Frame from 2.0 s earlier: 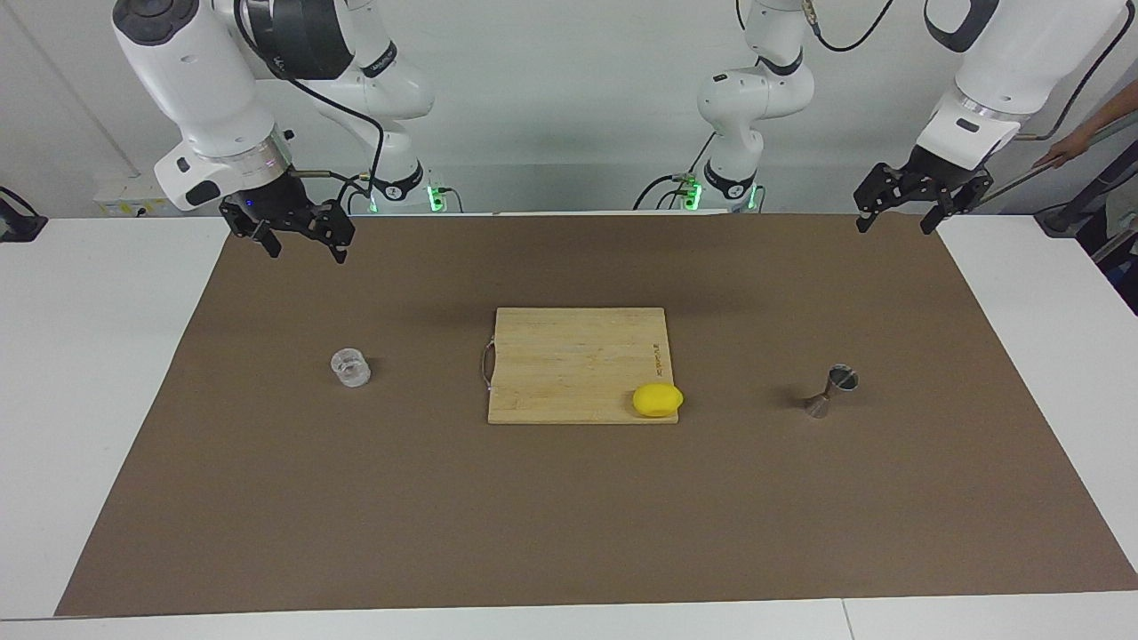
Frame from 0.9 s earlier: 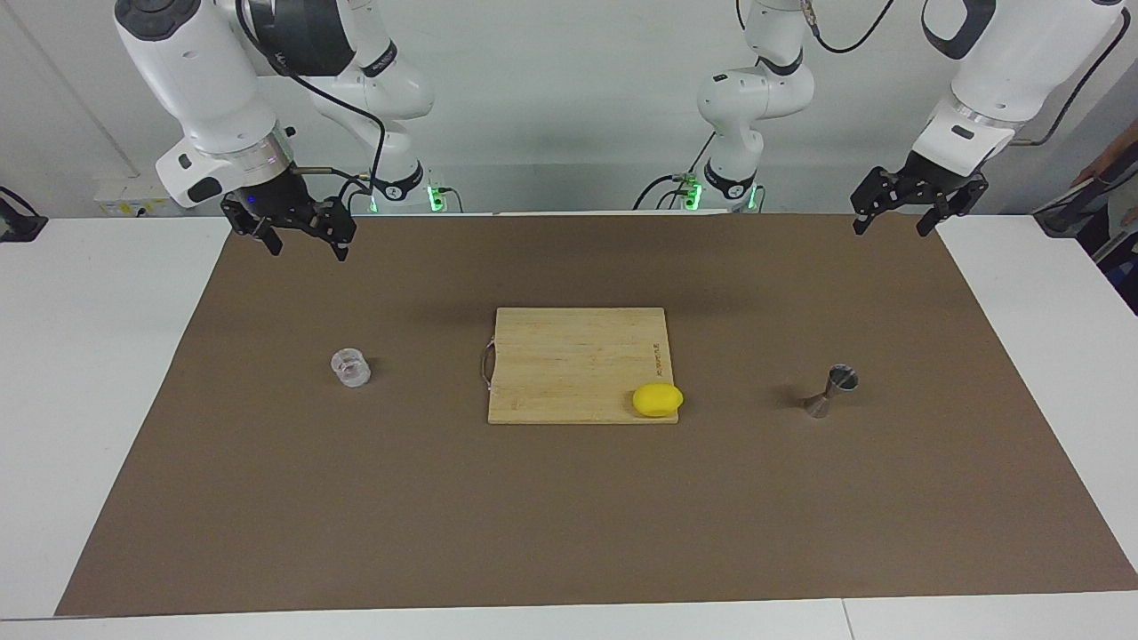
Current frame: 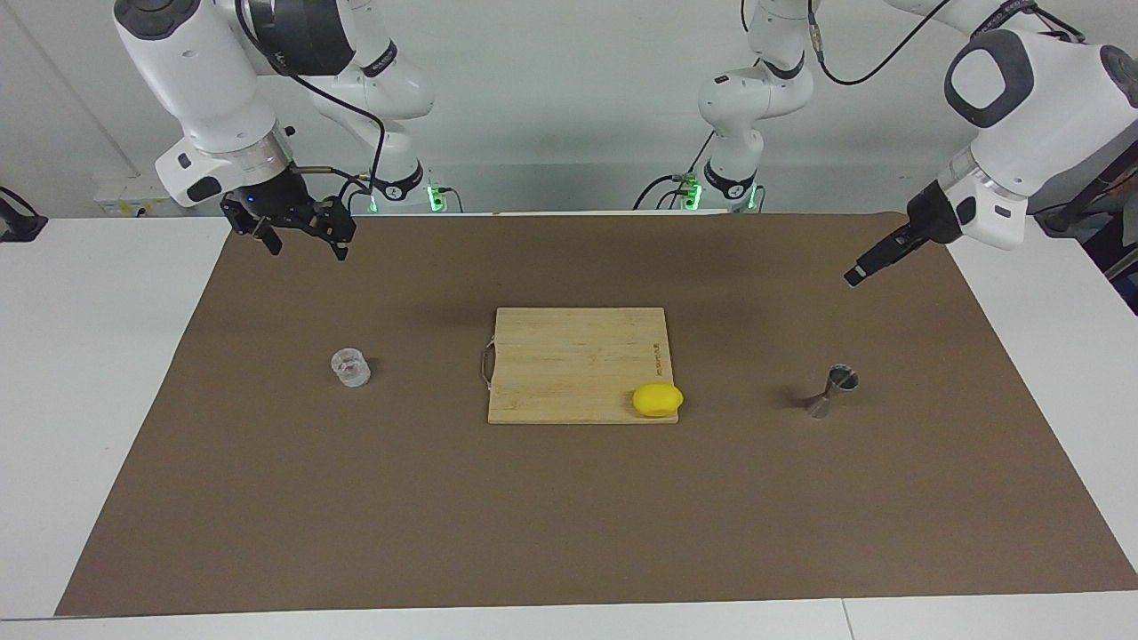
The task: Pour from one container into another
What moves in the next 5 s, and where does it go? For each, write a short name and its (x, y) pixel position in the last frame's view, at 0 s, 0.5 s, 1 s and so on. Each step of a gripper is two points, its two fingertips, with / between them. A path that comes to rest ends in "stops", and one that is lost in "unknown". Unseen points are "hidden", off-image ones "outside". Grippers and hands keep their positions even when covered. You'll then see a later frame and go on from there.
robot's left gripper: (852, 279)/(882, 261) (876, 334)/(857, 298) (895, 347)/(847, 314) (878, 356)/(831, 325) (875, 371)/(830, 342) stops

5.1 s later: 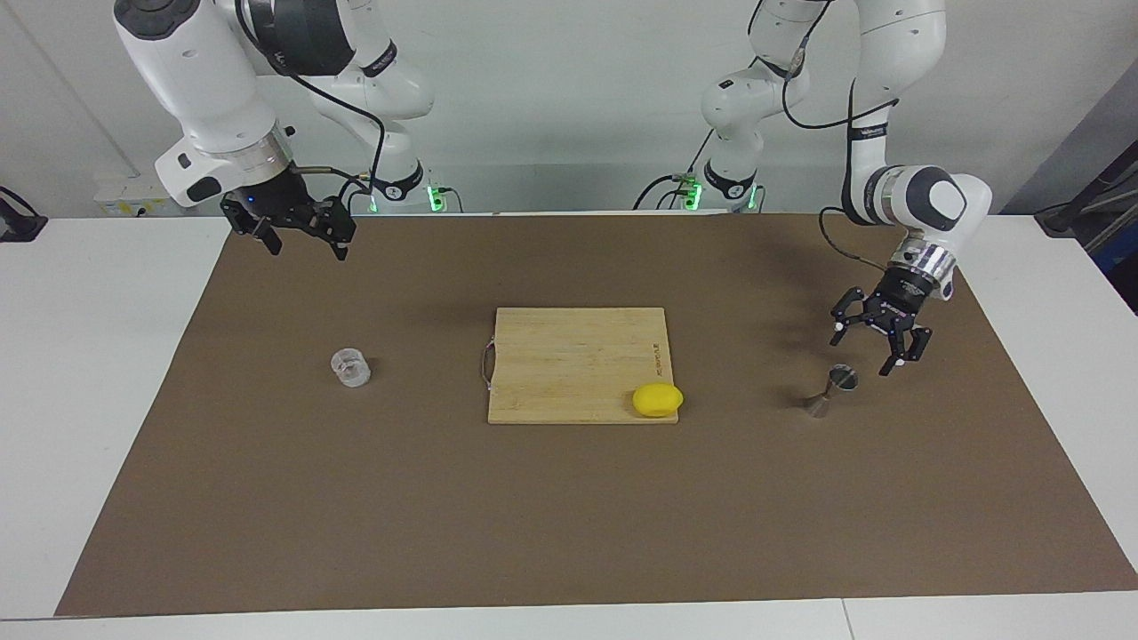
metal jigger: (830, 391) (830, 391) (830, 391) (830, 391) (830, 391) (832, 391) (824, 392) (764, 393) (711, 381) (669, 371) (608, 354)
robot's left gripper: (883, 374)/(837, 347) (883, 374)/(836, 347) (881, 376)/(833, 348) (868, 384)/(821, 356) (864, 388)/(818, 361) (858, 388)/(825, 370) (859, 390)/(833, 377) (786, 393)/(762, 375) (737, 384)/(713, 366) (687, 374)/(665, 356) (622, 355)/(602, 337)

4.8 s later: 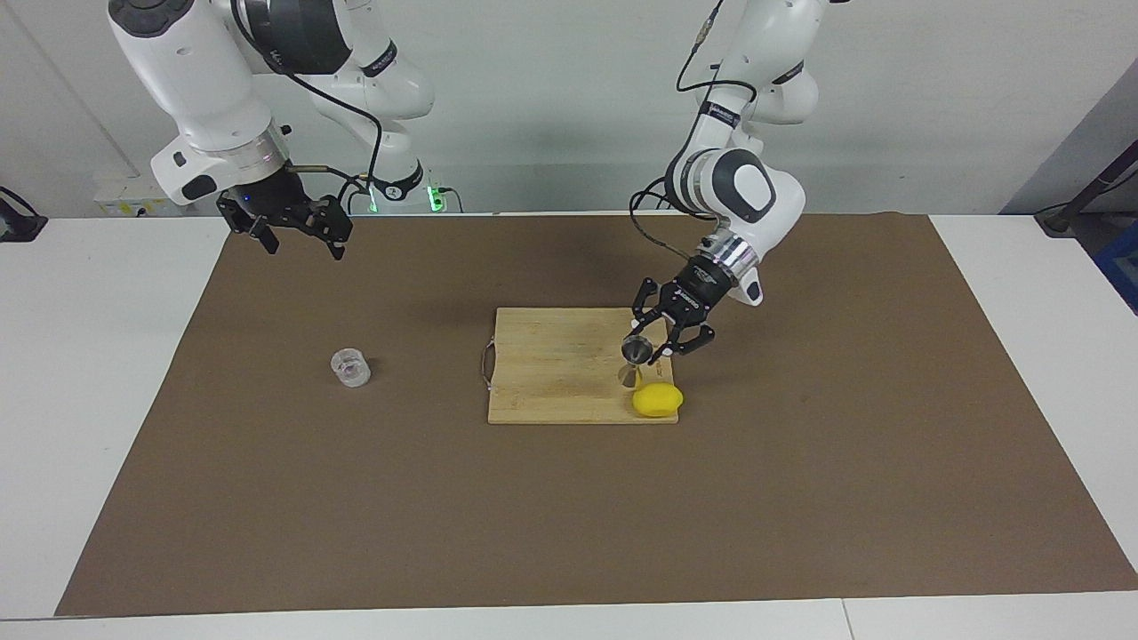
metal jigger: (633, 361) (578, 345) (570, 349) (566, 360) (556, 363) (549, 361) stops
robot's left gripper: (650, 364)/(629, 346) (592, 346)/(574, 327) (580, 346)/(563, 327) (580, 364)/(563, 345) (564, 366)/(548, 348) (558, 364)/(543, 346) (558, 366)/(543, 348) (571, 372)/(541, 336) (573, 365)/(542, 326) (595, 331)/(560, 294) (689, 363)/(649, 332)
robot's right gripper: (277, 248)/(338, 254) (277, 248)/(338, 254) (267, 243)/(327, 250) (253, 234)/(296, 260) (274, 269)/(280, 310) (297, 320)/(294, 364) (303, 345)/(302, 385) (328, 347)/(329, 384) (346, 344)/(345, 380) (354, 353)/(349, 390) (361, 355)/(355, 388)

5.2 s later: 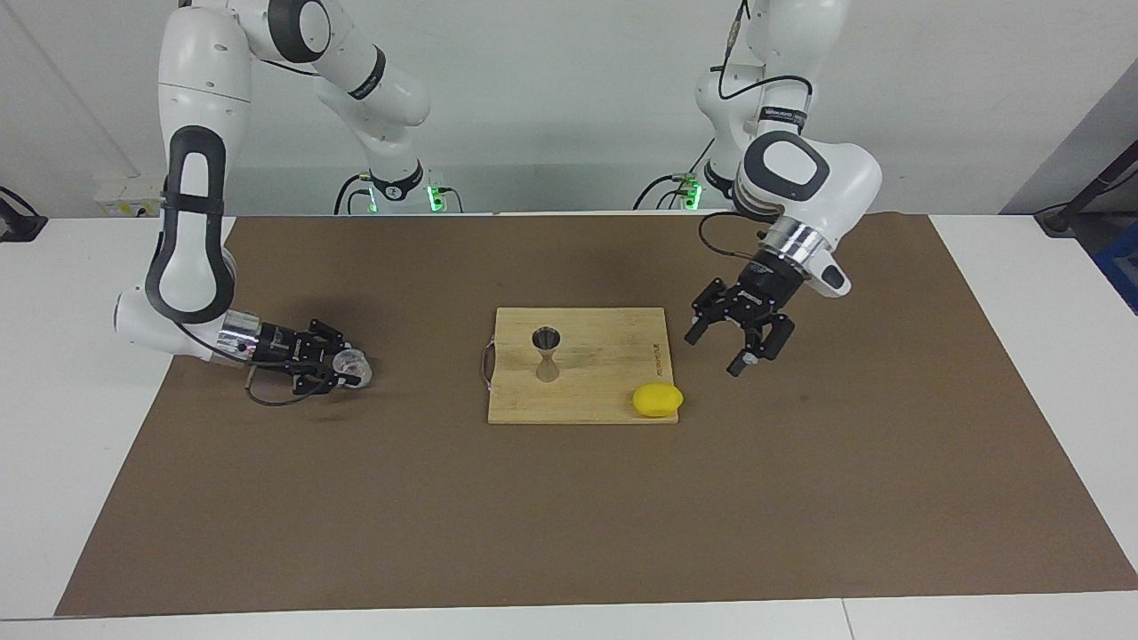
small clear cup: (352, 368) (354, 363) (417, 349) (482, 342) (513, 340) (515, 341) (514, 341) (515, 340) (519, 339) (510, 340) (453, 363)
robot's left gripper: (734, 373)/(693, 344) (856, 383)/(810, 362) (890, 376)/(883, 353) (888, 306)/(931, 293) (862, 241)/(917, 241) (862, 232)/(921, 232) (866, 220)/(925, 221) (864, 222)/(923, 222) stops
robot's right gripper: (364, 358)/(360, 381) (363, 355)/(359, 378) (431, 336)/(428, 363) (494, 337)/(493, 364) (520, 333)/(523, 358) (526, 328)/(534, 351) (521, 327)/(531, 350) (522, 327)/(532, 349) (527, 325)/(534, 348) (516, 331)/(520, 356) (461, 354)/(463, 378)

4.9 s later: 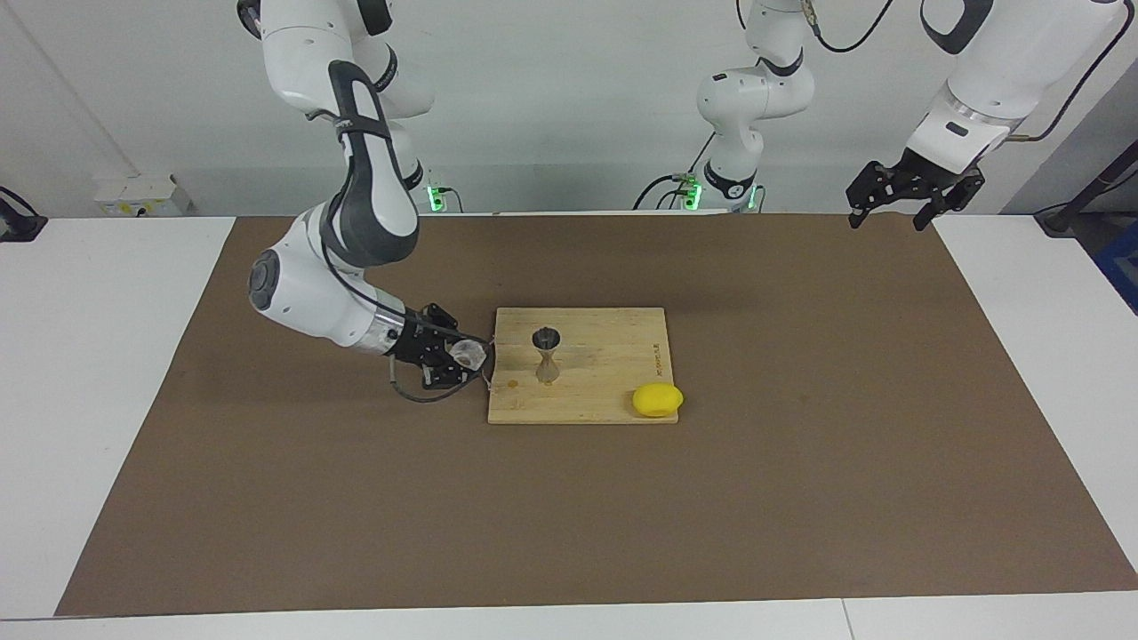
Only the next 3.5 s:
small clear cup: (468, 357) (405, 376) (374, 377) stops
robot's right gripper: (474, 350)/(476, 375) (401, 370)/(402, 393) (373, 365)/(371, 393) (319, 355)/(316, 392) (310, 339)/(349, 354) (323, 323)/(378, 327) (287, 262)/(349, 266) (287, 240)/(348, 245)

